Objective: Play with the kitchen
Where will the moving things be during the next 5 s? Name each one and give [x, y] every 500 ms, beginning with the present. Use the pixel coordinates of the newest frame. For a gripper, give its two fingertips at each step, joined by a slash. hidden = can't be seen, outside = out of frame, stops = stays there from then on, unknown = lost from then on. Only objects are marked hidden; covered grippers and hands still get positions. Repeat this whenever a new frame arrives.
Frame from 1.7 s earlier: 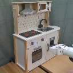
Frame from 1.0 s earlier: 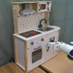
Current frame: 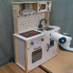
gripper: [46, 33]/[52, 35] [45, 28]/[51, 30] [45, 23]/[51, 26] [46, 19]/[51, 23] [47, 16]/[51, 21] [47, 14]/[50, 20] [46, 13]/[48, 19] [44, 12]/[46, 19] [43, 11]/[44, 18] [42, 11]/[43, 18] [43, 14]/[43, 20]

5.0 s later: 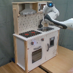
small steel pot: [45, 30] [45, 30] [45, 30] [45, 30] [45, 30] [45, 30] [45, 30] [45, 30] [44, 29] [43, 28] [43, 26]
gripper: [43, 14]/[43, 20] [44, 18]/[43, 23] [46, 21]/[46, 25] [49, 25]/[48, 28] [49, 26]/[48, 29] [46, 26]/[46, 29] [45, 27]/[44, 30] [43, 30]/[44, 32] [43, 31]/[44, 33] [43, 31]/[43, 31] [44, 28]/[44, 28]

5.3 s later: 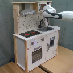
small steel pot: [44, 24] [40, 23] [37, 23] [34, 23] [31, 23] [29, 24] [27, 25] [26, 29] [26, 30] [26, 32] [27, 32]
gripper: [45, 26]/[45, 26] [43, 24]/[43, 24] [40, 24]/[40, 24] [36, 25]/[36, 25] [34, 25]/[34, 25] [31, 26]/[31, 26] [29, 27]/[29, 27] [29, 32]/[29, 32] [29, 32]/[29, 32] [27, 30]/[30, 34] [25, 29]/[28, 33]

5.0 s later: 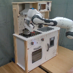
gripper: [25, 29]/[28, 33] [25, 26]/[29, 30] [26, 25]/[29, 30] [26, 26]/[30, 31] [26, 27]/[30, 32] [25, 27]/[30, 32] [24, 30]/[30, 34] [22, 32]/[28, 36] [20, 33]/[26, 36] [17, 35]/[23, 37] [15, 37]/[21, 38]

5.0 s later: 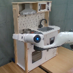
gripper: [15, 37]/[21, 38] [13, 37]/[20, 38] [12, 37]/[18, 36] [12, 36]/[17, 35] [13, 35]/[17, 34] [14, 36]/[18, 34] [15, 36]/[19, 34] [17, 36]/[20, 34] [19, 36]/[22, 34] [21, 37]/[24, 35] [24, 37]/[27, 35]

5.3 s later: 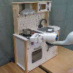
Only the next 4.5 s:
gripper: [27, 38]/[29, 35] [29, 39]/[32, 36] [31, 40]/[34, 37] [32, 40]/[35, 38] [32, 40]/[36, 38] [32, 44]/[36, 42] [29, 46]/[34, 44] [29, 44]/[33, 42] [29, 44]/[34, 42] [32, 43]/[32, 43]

